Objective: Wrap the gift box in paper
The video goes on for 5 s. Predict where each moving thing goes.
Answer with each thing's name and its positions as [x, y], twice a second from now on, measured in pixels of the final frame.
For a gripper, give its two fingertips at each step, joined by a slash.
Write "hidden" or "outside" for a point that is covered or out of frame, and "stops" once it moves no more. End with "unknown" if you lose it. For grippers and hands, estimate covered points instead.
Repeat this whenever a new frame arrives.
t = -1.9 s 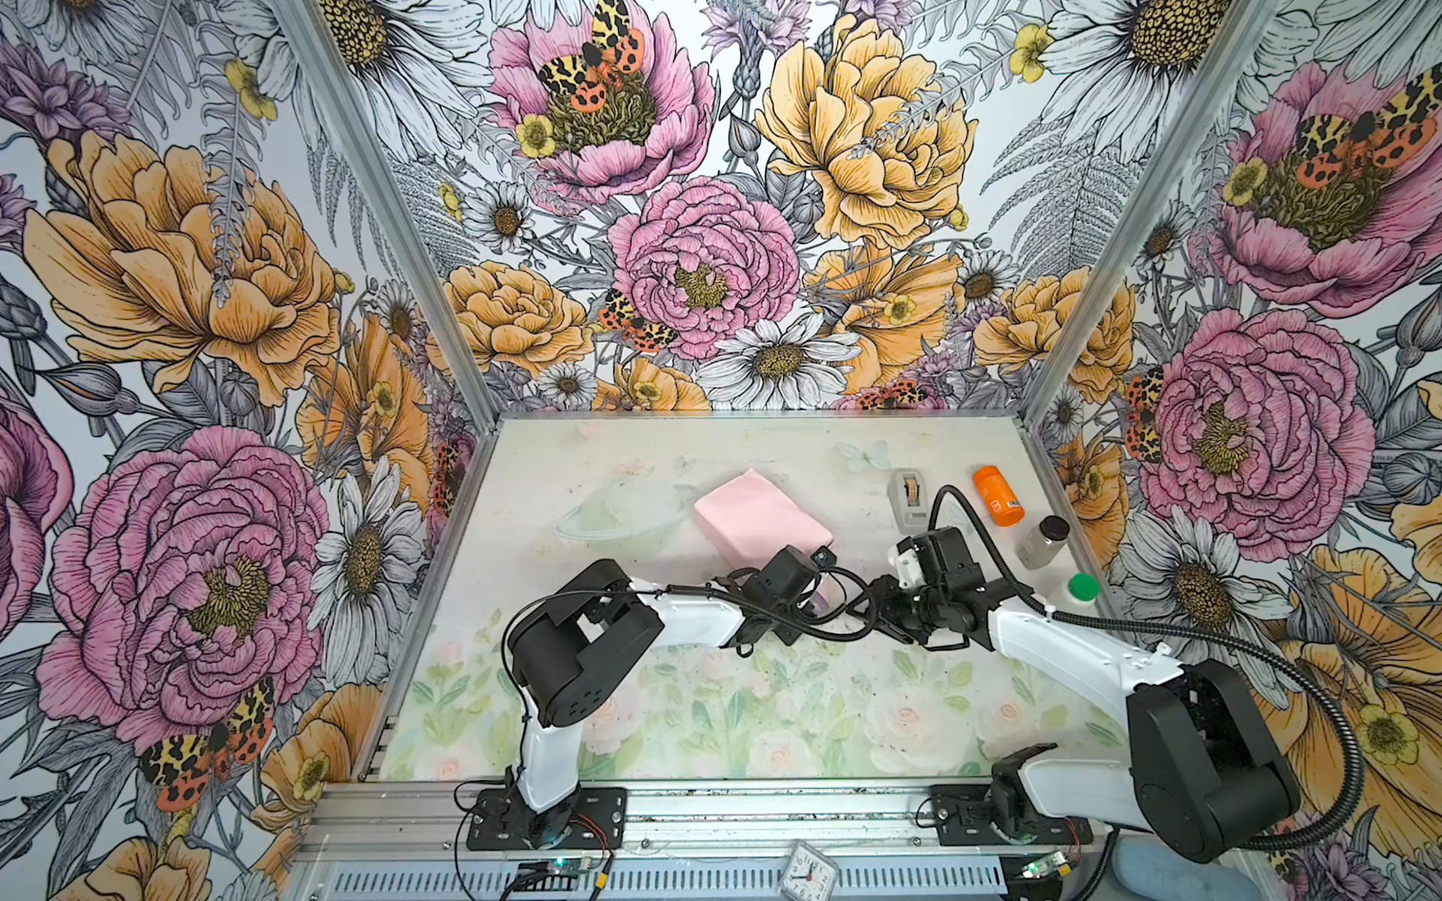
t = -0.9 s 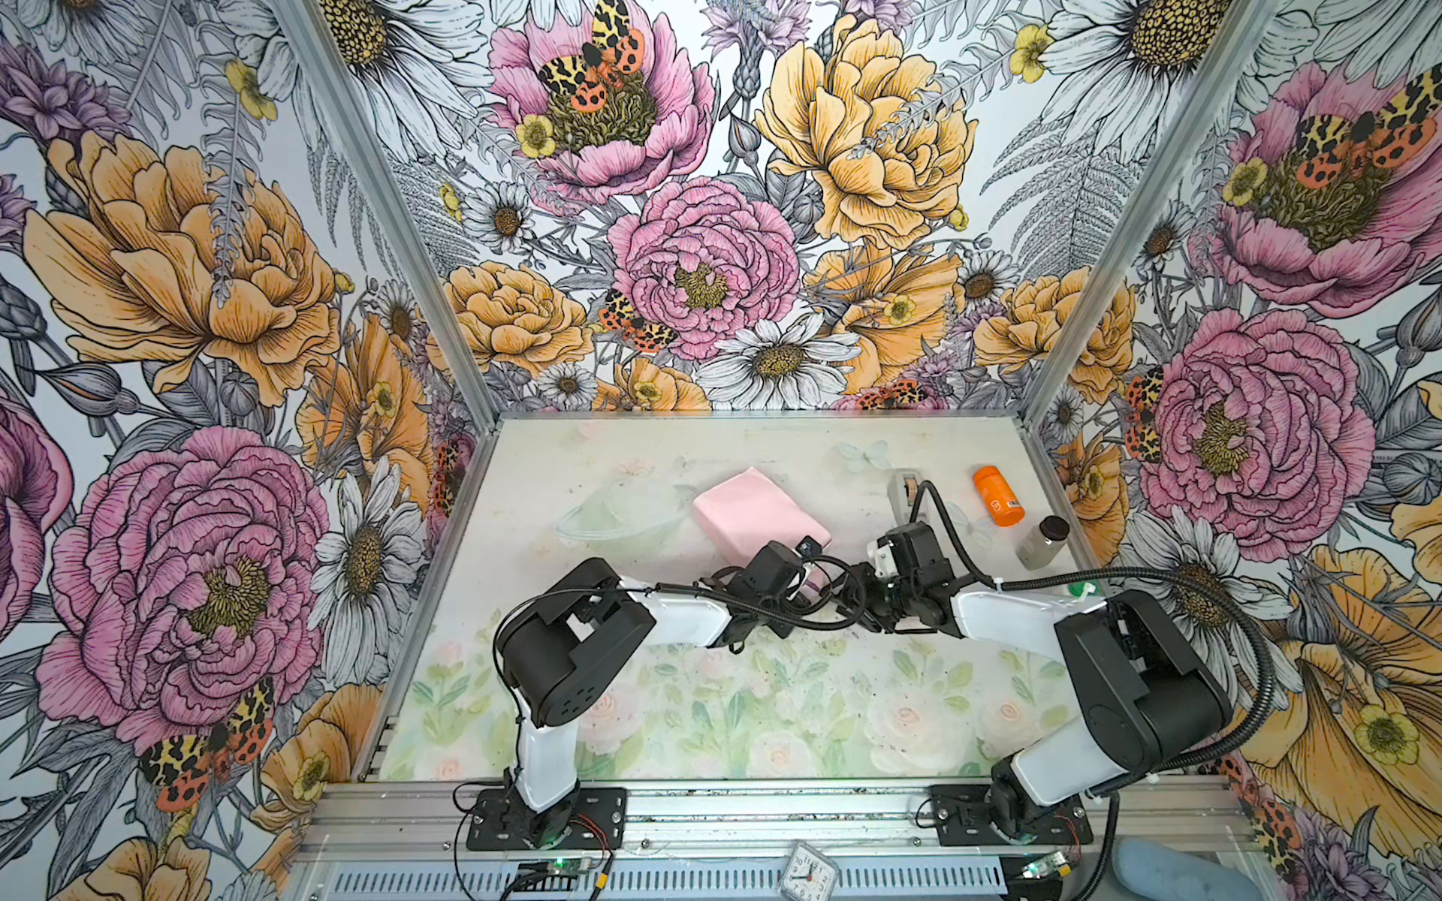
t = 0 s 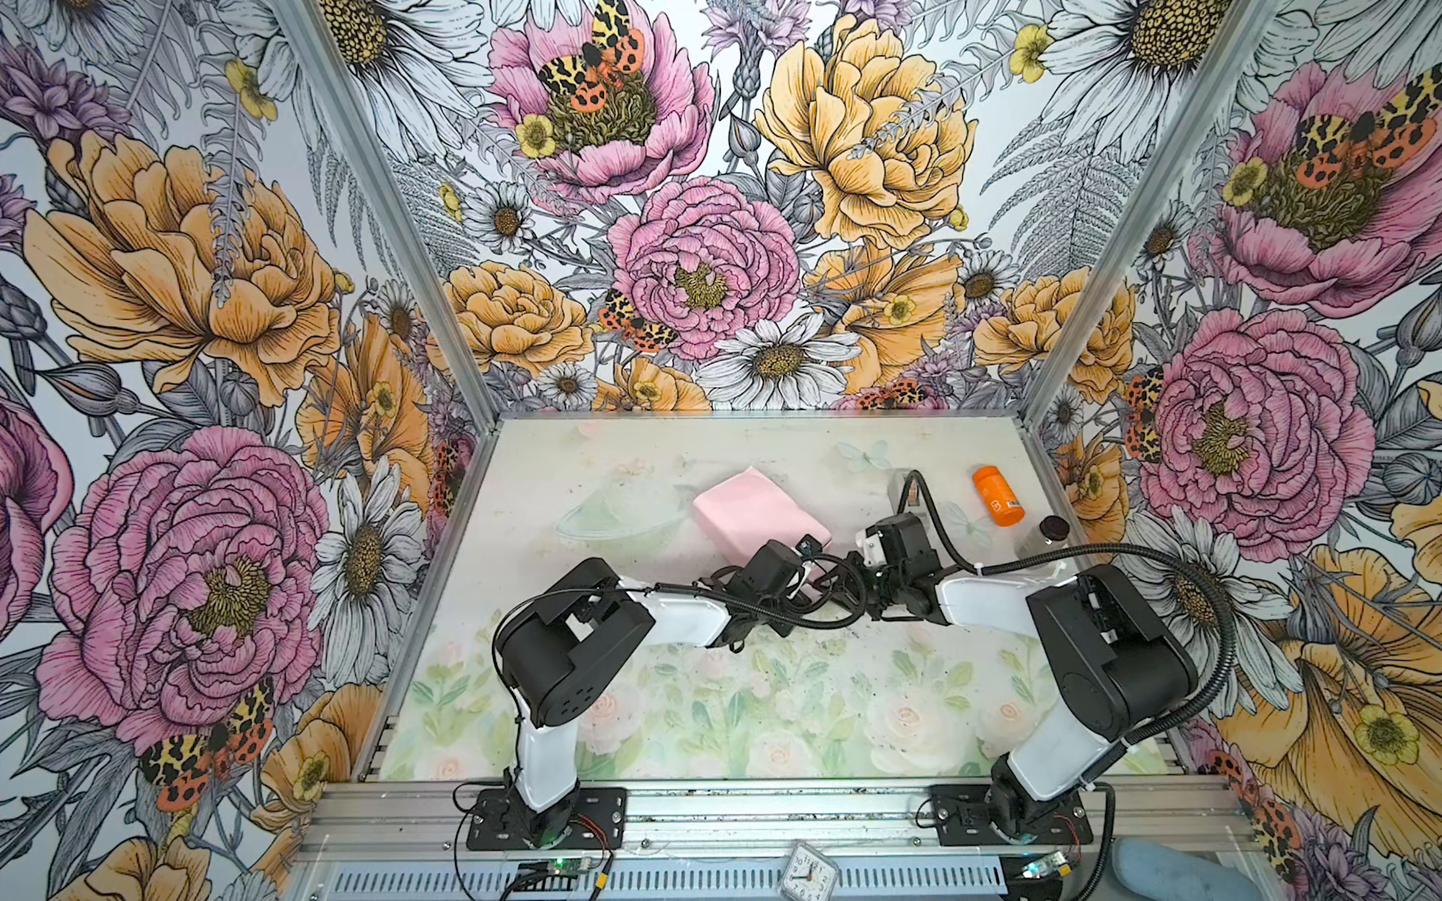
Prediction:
robot's left gripper: [795, 592]/[796, 592] [795, 592]/[796, 592] [780, 533]/[818, 568] [773, 548]/[797, 602] [779, 541]/[799, 594] [776, 541]/[796, 593] [771, 543]/[793, 591] [775, 545]/[794, 574] stops

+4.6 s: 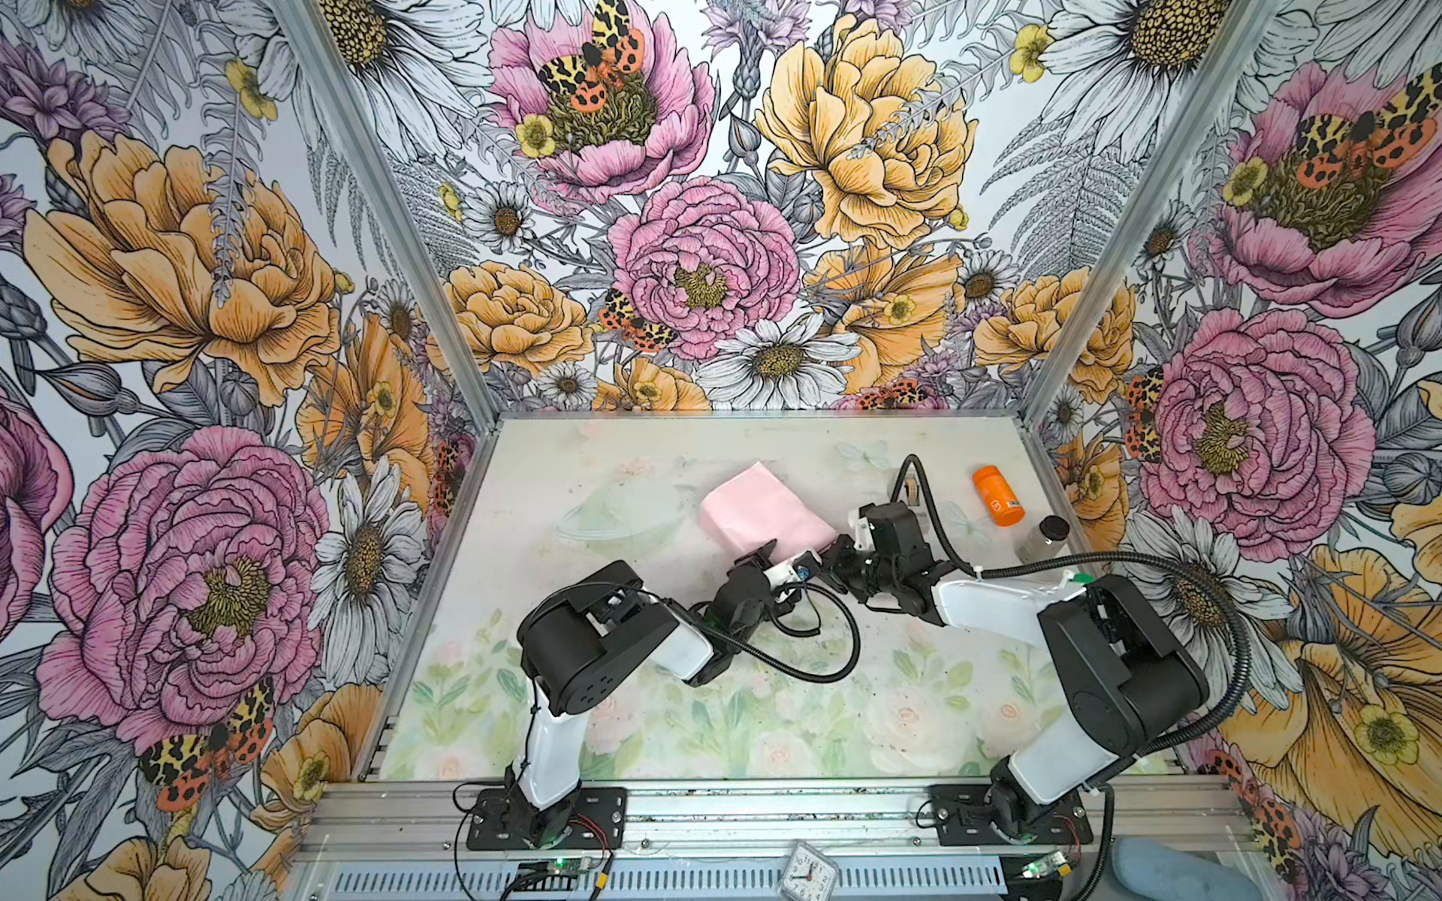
robot's right gripper: [808, 563]/[808, 564] [826, 561]/[830, 566] [881, 538]/[889, 544] [920, 495]/[929, 499] [913, 504]/[921, 507] [914, 503]/[921, 506] [922, 510]/[929, 513] [925, 497]/[933, 501] [920, 496]/[927, 500] [912, 503]/[919, 508] [905, 502]/[910, 506]

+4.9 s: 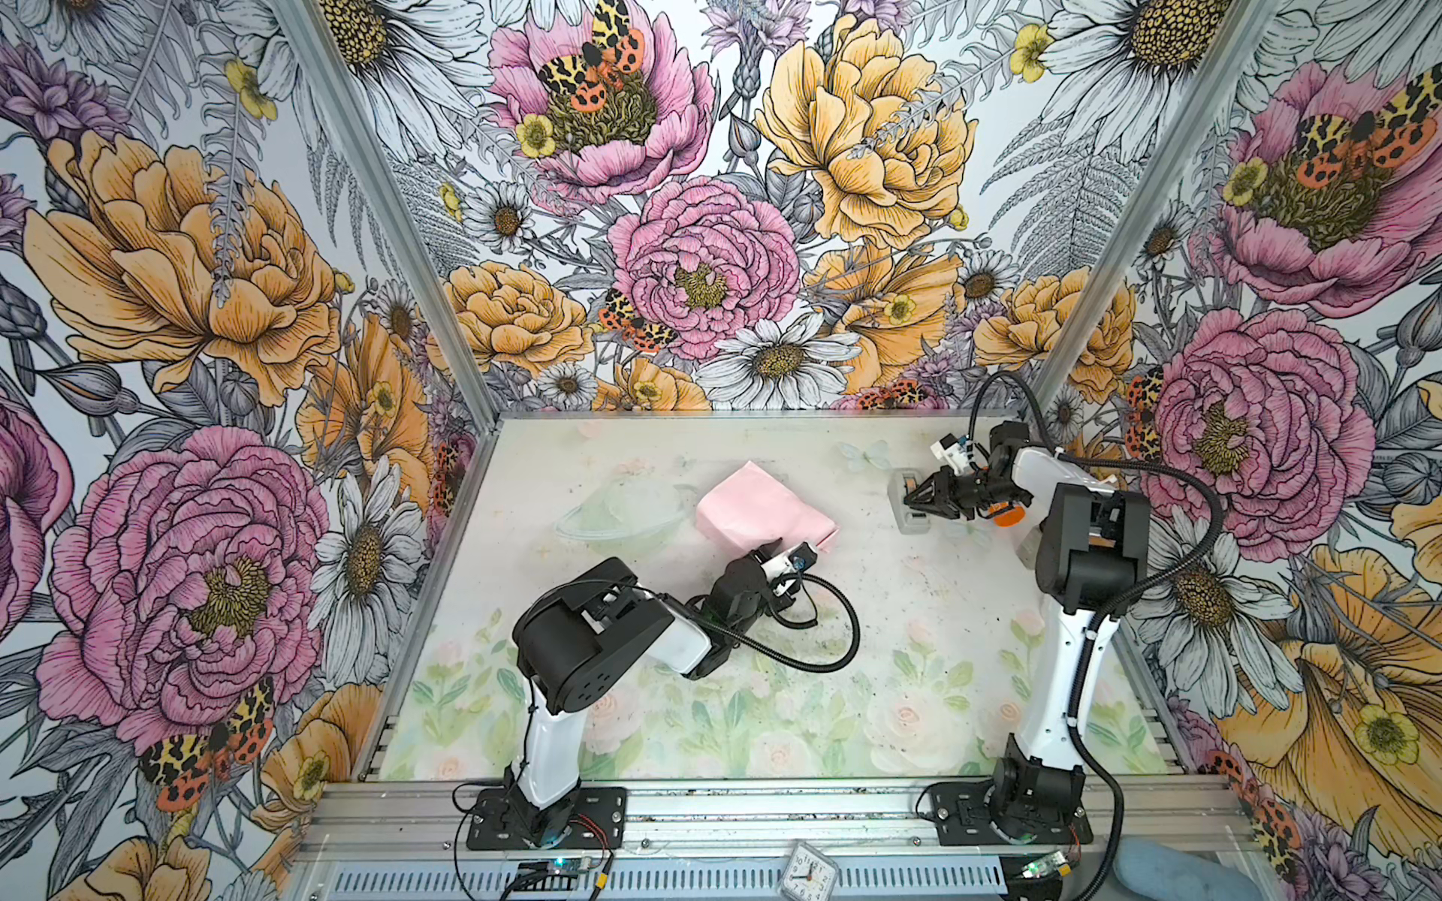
clear tape piece: [912, 502] [912, 502] [912, 502] [912, 502] [912, 499] [917, 513] [918, 525] [919, 532] [921, 538] [896, 546] [853, 555]
robot's right gripper: [905, 502]/[911, 506] [906, 501]/[911, 505] [908, 503]/[911, 505] [910, 505]/[910, 505] [914, 502]/[914, 502] [922, 517]/[922, 517] [921, 536]/[922, 536] [920, 543]/[921, 543] [927, 546]/[928, 546] [928, 540]/[929, 540] [857, 557]/[857, 557]

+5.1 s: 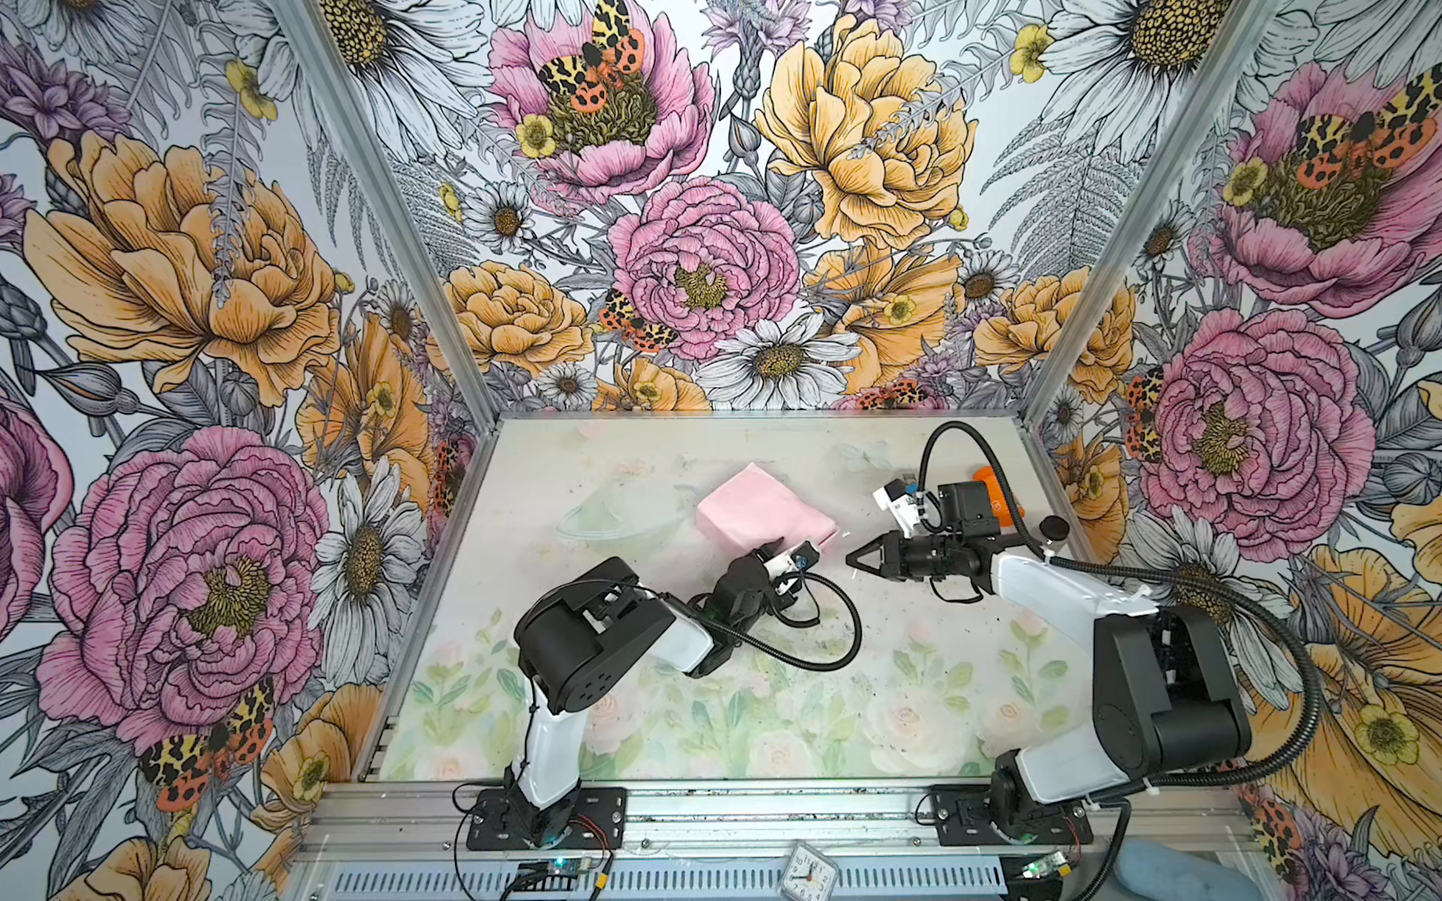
clear tape piece: [845, 556] [820, 548] [808, 546] stops
robot's right gripper: [848, 559]/[848, 559] [822, 546]/[822, 546] [808, 553]/[808, 553] [807, 556]/[807, 556] [805, 552]/[808, 553] [805, 552]/[813, 555] [811, 566]/[821, 570] [831, 574]/[839, 577] [821, 569]/[823, 570] [809, 566]/[809, 566] [806, 554]/[806, 554]

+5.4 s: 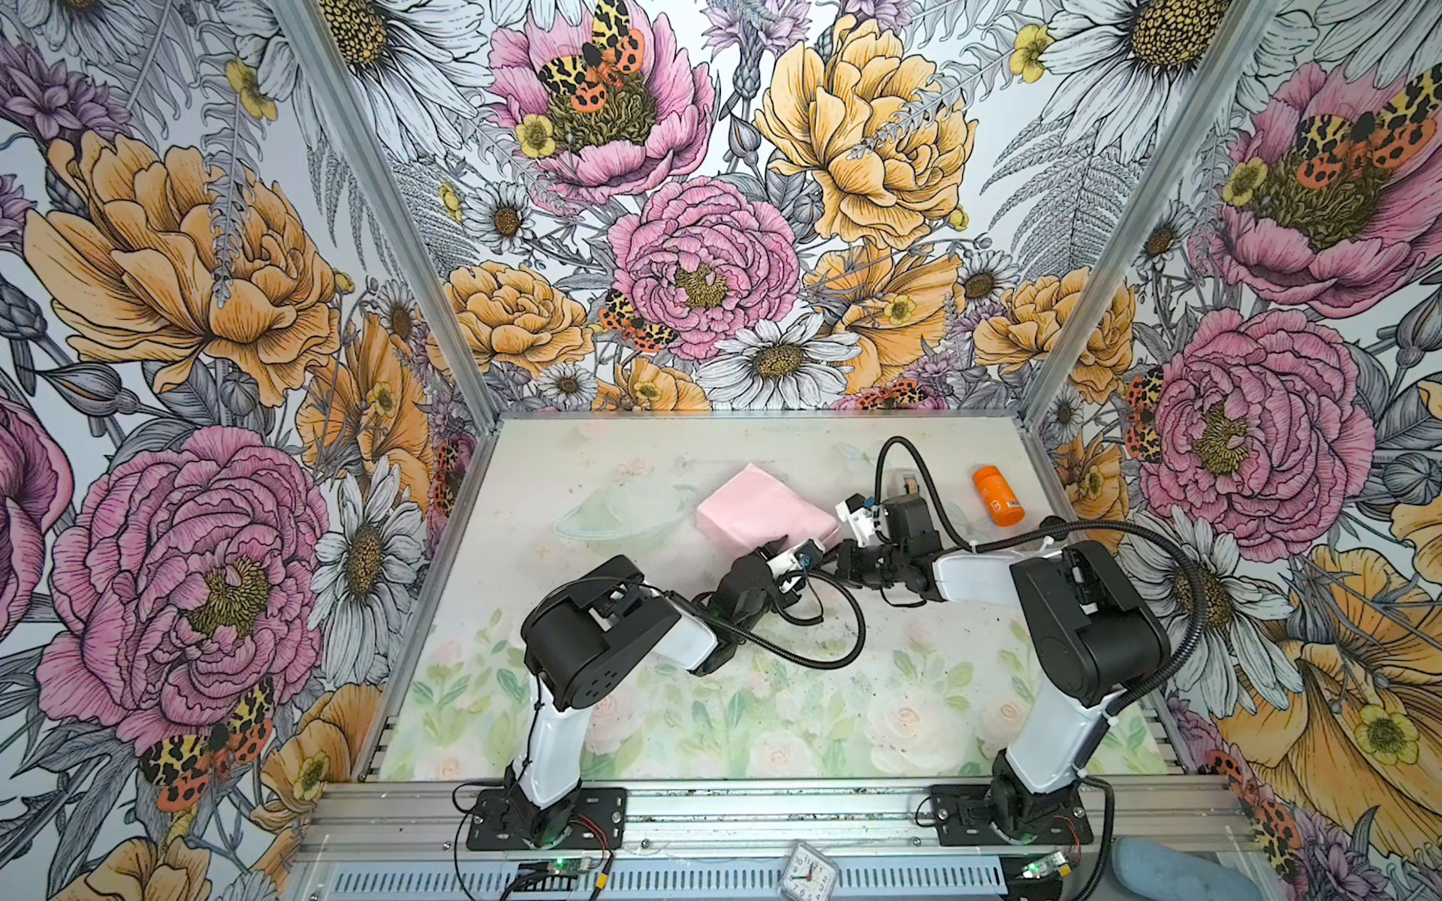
robot's left gripper: [787, 542]/[804, 562] [787, 542]/[804, 562] [787, 542]/[804, 562] [787, 542]/[804, 562] [787, 542]/[804, 562] [788, 542]/[804, 562] [788, 542]/[804, 562] [788, 542]/[804, 562] [786, 544]/[812, 579] [756, 539]/[796, 582] [666, 532]/[715, 528]
robot's right gripper: [810, 566]/[813, 567] [814, 561]/[815, 561] [804, 537]/[805, 537] [816, 566]/[816, 566] [810, 559]/[810, 559] [809, 555]/[809, 555] [812, 552]/[812, 552] [804, 539]/[805, 539] [832, 526]/[837, 527] [831, 496]/[849, 499] [806, 501]/[825, 506]

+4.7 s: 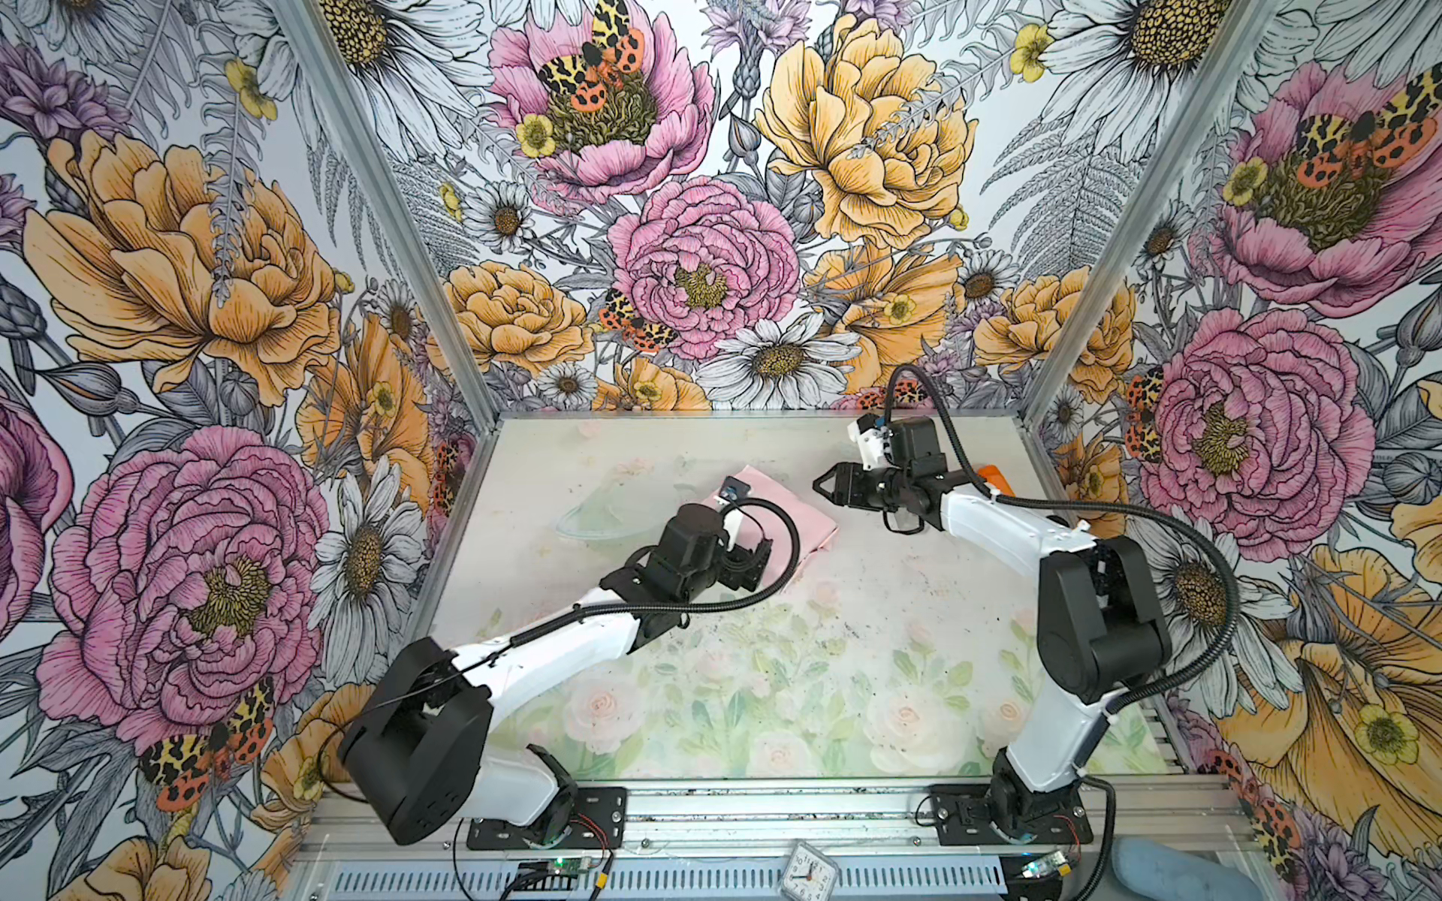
pink paper-wrapped gift box: [762, 523] [764, 534] [759, 543] [762, 543] [784, 545] stops
clear tape piece: [809, 554] [798, 574] [768, 592] [771, 592] [800, 595] stops
robot's left gripper: [718, 517]/[768, 543] [673, 550]/[718, 540] [692, 564]/[731, 548] [716, 558]/[754, 545] [736, 562]/[776, 552] [702, 537]/[743, 523] [720, 560]/[756, 548] [735, 563]/[766, 553] [747, 568]/[781, 559] [722, 555]/[756, 542] [728, 564]/[761, 552]
robot's right gripper: [817, 484]/[838, 488] [798, 531]/[817, 537] [800, 526]/[821, 534] [791, 546]/[812, 553] [830, 571]/[853, 578] [821, 557]/[844, 565] [809, 546]/[831, 553] [805, 551]/[825, 557] [829, 580]/[850, 587] [821, 565]/[843, 571] [805, 558]/[827, 563]

